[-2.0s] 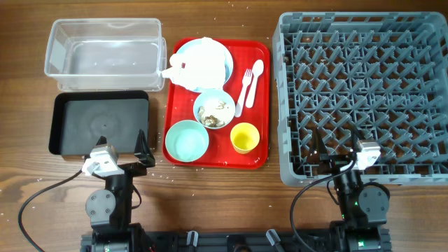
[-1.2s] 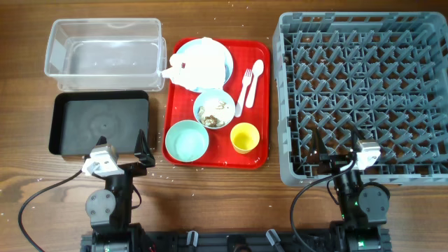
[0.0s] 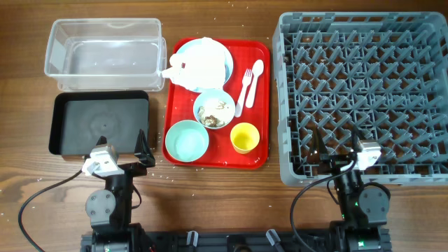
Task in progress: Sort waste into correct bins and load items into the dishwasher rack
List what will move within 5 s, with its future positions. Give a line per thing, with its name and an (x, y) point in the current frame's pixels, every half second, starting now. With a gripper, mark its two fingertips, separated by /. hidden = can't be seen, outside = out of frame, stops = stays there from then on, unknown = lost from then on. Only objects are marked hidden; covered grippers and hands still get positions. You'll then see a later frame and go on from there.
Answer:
white crumpled napkin: (198, 65) (198, 65) (198, 65) (199, 65) (200, 66) (183, 25) (150, 45) (130, 57) stops
light blue bowl: (214, 109) (214, 109) (214, 109) (214, 109) (214, 109) (214, 109) (214, 109) (213, 108) (211, 107) (208, 107) (172, 109)
rice and food scraps: (214, 113) (214, 113) (214, 113) (214, 113) (214, 113) (214, 113) (214, 113) (213, 113) (211, 112) (208, 111) (168, 117)
robot's left gripper: (105, 137)/(141, 131) (103, 102)/(143, 106) (157, 34)/(192, 31) (180, 58)/(209, 57) (186, 65)/(204, 65) (173, 19)/(173, 19) (105, 48)/(127, 41) (160, 71)/(180, 68) (224, 102)/(240, 102) (228, 105)/(228, 105) (158, 87)/(158, 87)
robot's right gripper: (317, 128)/(351, 127) (342, 104)/(384, 104) (327, 62)/(367, 67) (312, 73)/(347, 81) (311, 76)/(346, 84) (311, 77)/(346, 86) stops

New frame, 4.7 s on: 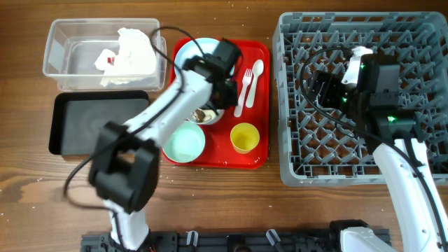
light blue bowl: (206, 105) (149, 111) (113, 113) (99, 111) (140, 101) (207, 92) (225, 104) stops
rice and food scraps: (205, 110) (143, 122) (107, 129) (103, 129) (101, 128) stops
yellow cup: (244, 138) (244, 138) (244, 138) (244, 138) (244, 138) (244, 138) (243, 138) (239, 128) (235, 86) (258, 102) (296, 128)
robot's left gripper: (225, 102)/(225, 102) (130, 98)/(130, 98) (112, 89)/(112, 88) (84, 88)/(84, 88) (122, 83)/(122, 83) (221, 89)/(222, 89) (227, 105)/(244, 111) (234, 134)/(234, 134) (235, 89)/(235, 89) (231, 89)/(239, 87) (176, 74)/(203, 70)
robot's right gripper: (309, 79)/(344, 87) (309, 79)/(344, 88) (310, 79)/(343, 88) (308, 79)/(342, 88) (308, 79)/(341, 88) (308, 79)/(341, 88) (308, 79)/(341, 88) (308, 80)/(341, 90) (256, 79)/(267, 67) (242, 93)/(244, 87) (317, 108)/(333, 116)

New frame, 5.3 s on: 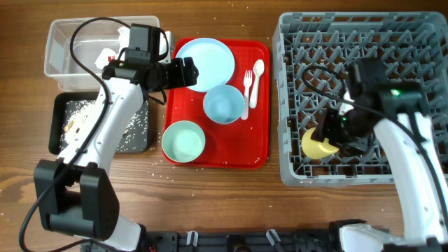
light blue bowl: (224, 104) (224, 104) (224, 104) (225, 100) (314, 26) (334, 11) (320, 15) (308, 24) (298, 34) stops
yellow cup: (318, 143) (309, 148) stops
mint green bowl: (183, 141) (183, 141) (183, 141) (183, 141) (183, 141) (183, 141) (183, 141) (183, 141) (183, 141) (183, 141) (226, 83)
robot's left gripper: (170, 77)/(198, 72) (169, 77)/(198, 72) (130, 71)/(161, 60) stops
robot's right gripper: (318, 139)/(338, 148) (299, 143)/(331, 153) (242, 79)/(265, 82) (245, 100)/(247, 100) (346, 25)/(346, 25) (348, 6)/(349, 6) (330, 17)/(331, 16) (288, 29)/(312, 20) (217, 59)/(241, 62) (195, 139)/(209, 138) (233, 99)/(233, 99)

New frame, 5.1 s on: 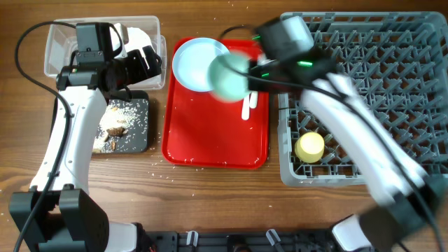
mint green bowl: (232, 76) (337, 56) (323, 65) (314, 70) (305, 89) (303, 94) stops
light blue plate: (202, 64) (202, 64) (202, 64) (202, 64) (202, 64) (195, 74) (211, 64) (269, 50) (348, 39) (348, 61) (345, 68)
robot's right gripper: (257, 81)/(257, 81) (348, 63)/(348, 63) (334, 65)/(334, 65) (295, 82)/(320, 78) (219, 52)/(238, 55) (226, 81)/(226, 81) (247, 50)/(247, 50) (354, 23)/(354, 23) (386, 33)/(386, 33) (374, 29)/(374, 29) (309, 36)/(349, 21)

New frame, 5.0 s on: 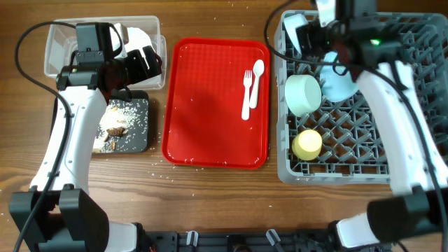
white plastic fork: (246, 94) (246, 94) (246, 94) (257, 100) (324, 105) (354, 118) (334, 132) (330, 134) stops
white plastic spoon: (256, 83) (256, 83) (253, 85) (254, 90) (323, 93) (354, 105) (332, 121) (328, 125) stops
robot's right gripper: (301, 32)/(341, 19) (225, 71)/(253, 71) (241, 85)/(258, 84) (252, 95)/(253, 95) (350, 62)/(351, 62) (346, 103)/(359, 107) (361, 64)/(403, 83) (363, 70)/(404, 83) (332, 122)/(362, 128) (333, 123)/(357, 131) (333, 123)/(357, 131)

